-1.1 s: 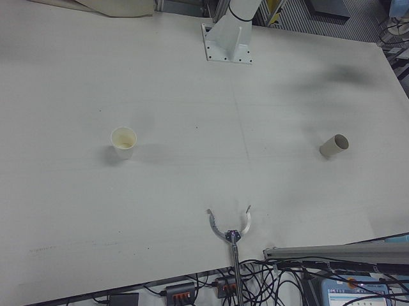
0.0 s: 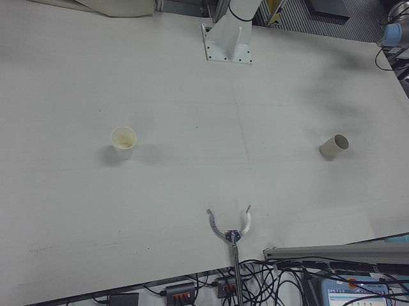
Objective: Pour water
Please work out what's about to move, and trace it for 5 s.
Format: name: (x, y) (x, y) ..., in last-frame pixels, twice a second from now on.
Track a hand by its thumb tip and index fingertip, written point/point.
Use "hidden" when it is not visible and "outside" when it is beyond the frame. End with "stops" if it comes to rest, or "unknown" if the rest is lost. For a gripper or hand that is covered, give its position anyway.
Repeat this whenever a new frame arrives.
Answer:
beige cylindrical cup: (334, 145) (334, 145) (334, 145) (334, 145) (334, 145) (334, 145) (332, 145) (330, 144) (333, 141) (335, 138) (337, 135)
right robot hand: outside outside (359, 106)/(385, 155) (352, 115)/(376, 160) (343, 121)/(366, 165) (334, 126)/(356, 170) (328, 128)/(349, 170) (322, 129)/(341, 171) (323, 129)/(338, 161) (325, 129)/(335, 151) (326, 128)/(333, 140)

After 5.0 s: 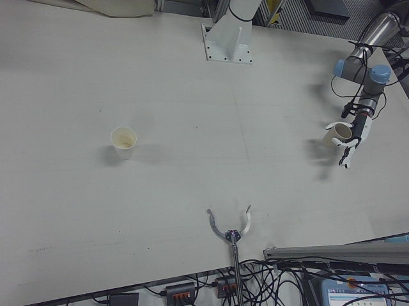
beige cylindrical cup: (337, 135) (341, 126) (343, 123) stops
left robot hand: outside outside outside (86, 127)/(41, 193) (110, 123)/(72, 182) (135, 118)/(105, 170) (135, 118)/(110, 165) (135, 119)/(115, 160) (138, 121)/(122, 155) (141, 124)/(129, 150) (144, 129)/(135, 147)
right robot hand: (326, 128)/(332, 140) (329, 119)/(336, 131) (331, 114)/(338, 126) (332, 113)/(339, 126) (333, 113)/(340, 126) stops

